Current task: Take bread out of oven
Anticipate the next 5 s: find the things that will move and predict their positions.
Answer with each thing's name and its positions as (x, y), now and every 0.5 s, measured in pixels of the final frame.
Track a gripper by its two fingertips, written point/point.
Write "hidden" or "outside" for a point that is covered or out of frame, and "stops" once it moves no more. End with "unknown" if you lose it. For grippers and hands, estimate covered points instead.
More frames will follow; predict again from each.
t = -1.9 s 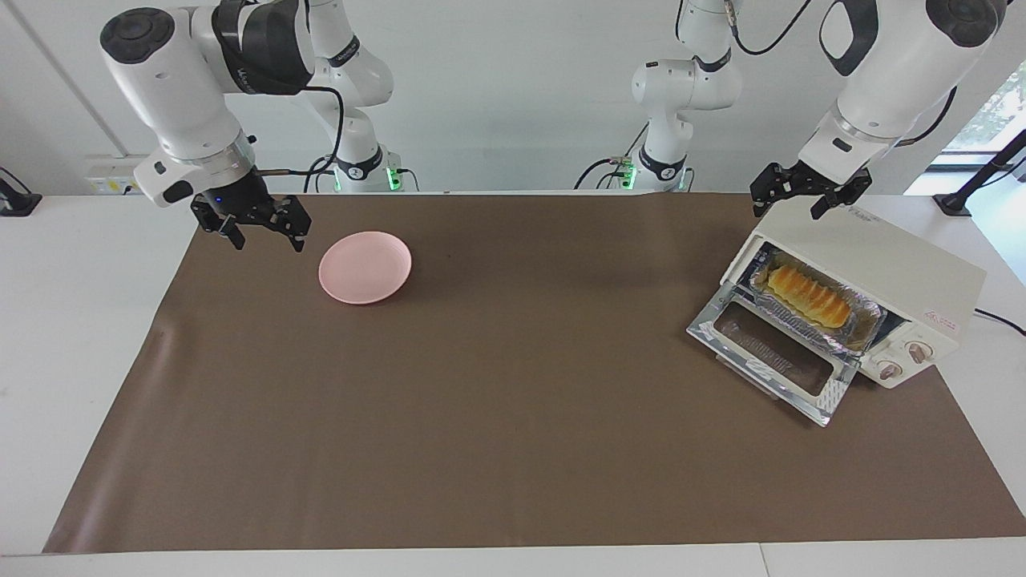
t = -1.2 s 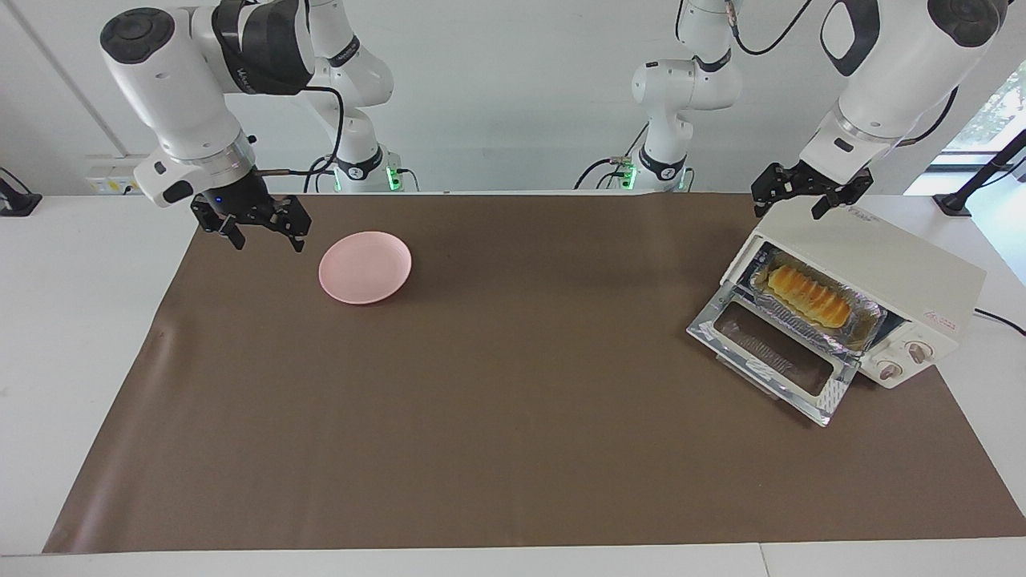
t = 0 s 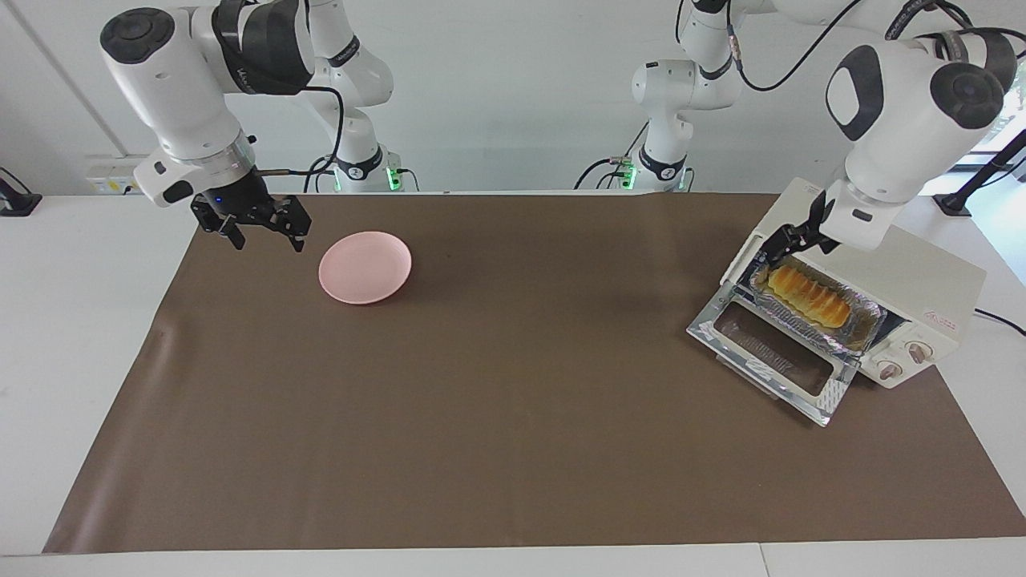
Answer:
golden bread loaf: (808, 297) (808, 297) (808, 297) (808, 297) (808, 297) (808, 297) (806, 299) (777, 311) (672, 326) (622, 314) (610, 310)
aluminium foil tray: (808, 300) (808, 300) (808, 300) (808, 300) (808, 300) (808, 300) (806, 304) (784, 320) (667, 326) (617, 313) (604, 309)
robot's left gripper: (775, 255)/(824, 244) (783, 314)/(827, 291) (781, 340)/(820, 311) (778, 348)/(813, 317) (771, 352)/(802, 322) (790, 344)/(803, 329) (800, 341)/(800, 340) (740, 358)/(740, 357) (636, 349)/(637, 349) (590, 337)/(590, 337) (569, 331)/(570, 330)

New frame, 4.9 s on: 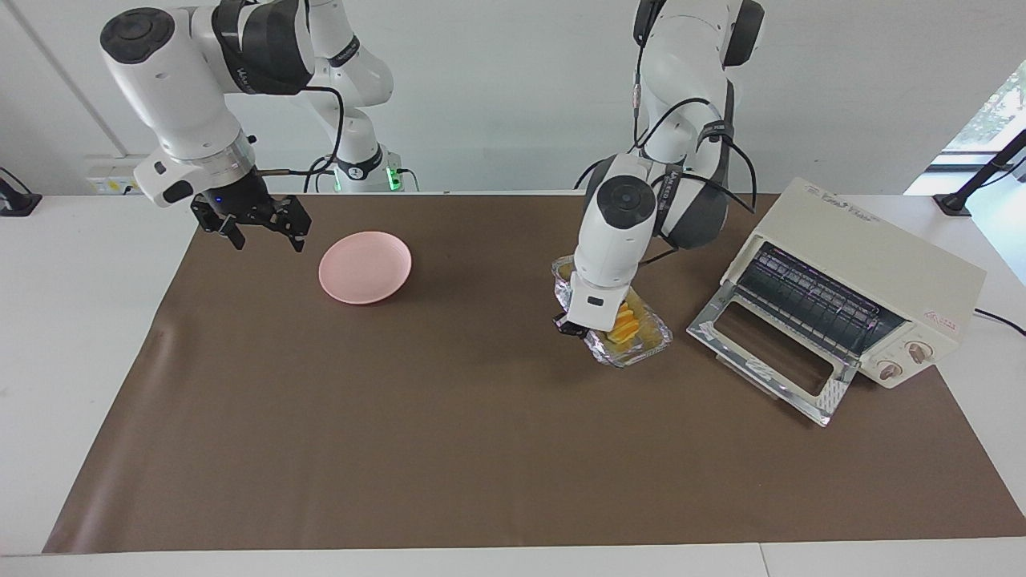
golden bread loaf: (617, 311) (583, 306) (539, 300) (533, 302) stops
aluminium foil tray: (611, 309) (578, 307) (532, 300) (526, 302) stops
robot's left gripper: (581, 334)/(582, 334) (523, 317)/(524, 317) (499, 310)/(500, 310) (492, 314)/(492, 314) (484, 319)/(505, 319) (534, 324)/(585, 318) (698, 283)/(756, 281) (753, 231)/(807, 228) (767, 220)/(820, 220) (754, 213)/(808, 216) (757, 217)/(811, 219)
robot's right gripper: (242, 244)/(297, 246) (242, 244)/(297, 246) (242, 244)/(297, 246) (242, 244)/(297, 246) (242, 244)/(297, 246) (242, 244)/(297, 246) (242, 244)/(297, 246) (247, 237)/(302, 239) (307, 280)/(360, 276) (409, 301)/(458, 299) (441, 303)/(486, 303)

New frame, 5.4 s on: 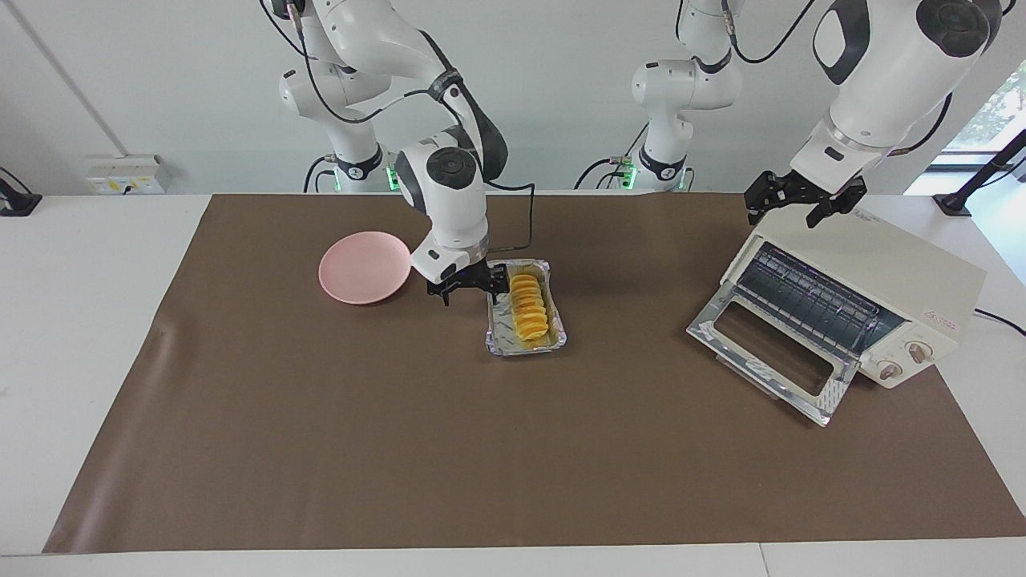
golden bread loaf: (527, 306) (527, 306) (520, 312) (469, 326) (380, 342) (354, 354) stops
aluminium foil tray: (523, 306) (523, 306) (513, 310) (459, 325) (363, 342) (335, 354) stops
robot's right gripper: (451, 306)/(494, 306) (467, 310)/(496, 310) (483, 310)/(484, 310) (436, 318)/(437, 318) (324, 339)/(325, 339) (307, 348)/(308, 348) (313, 348)/(314, 348) (282, 344)/(318, 343) (295, 341)/(341, 338) (323, 343)/(368, 338) (338, 344)/(362, 342)

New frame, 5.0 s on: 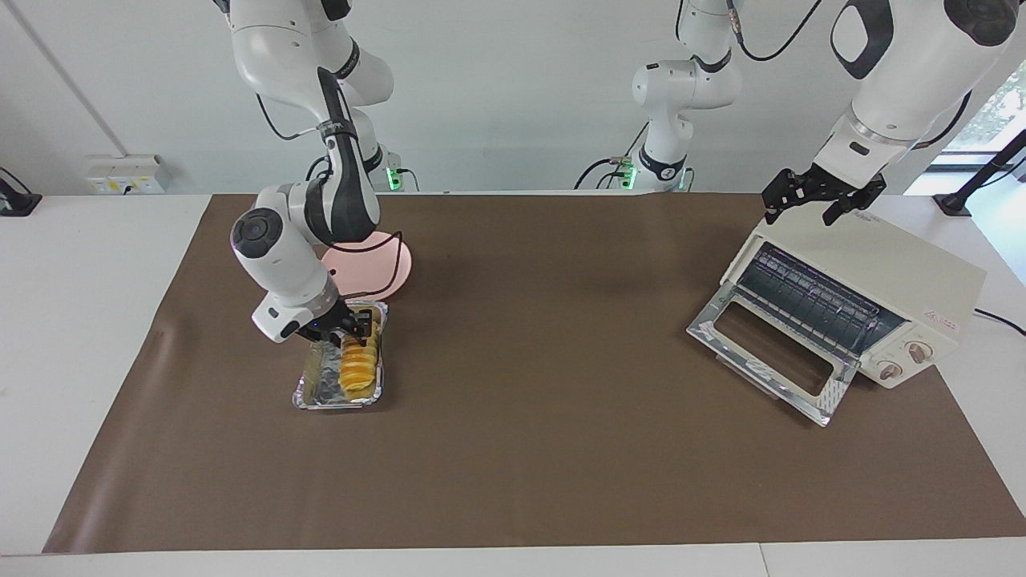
golden bread loaf: (361, 353) (361, 353) (361, 353) (361, 353) (361, 353) (357, 354) (346, 350) (341, 317) (353, 262) (375, 252) (377, 265)
robot's right gripper: (336, 344)/(363, 342) (350, 344)/(351, 344) (346, 344)/(355, 343) (330, 343)/(373, 338) (336, 345)/(373, 341) (351, 345)/(357, 344) (338, 341)/(341, 341) (331, 291)/(335, 291) (349, 246)/(353, 246) (377, 245)/(381, 245) (376, 257)/(379, 257)

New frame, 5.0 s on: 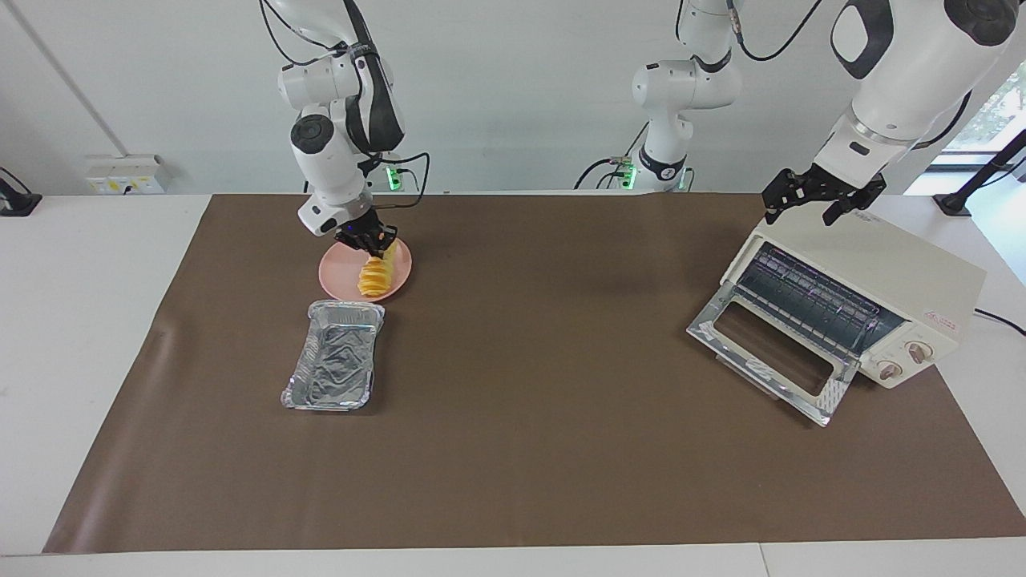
robot's right gripper: (375, 257)/(378, 257) (359, 260)/(361, 260) (368, 259)/(371, 259) (361, 258)/(385, 257) (324, 249)/(367, 247) (268, 257)/(319, 256) (239, 263)/(296, 261) (223, 262)/(281, 262) (219, 225)/(277, 226) (216, 219)/(274, 219) (215, 218)/(274, 218)

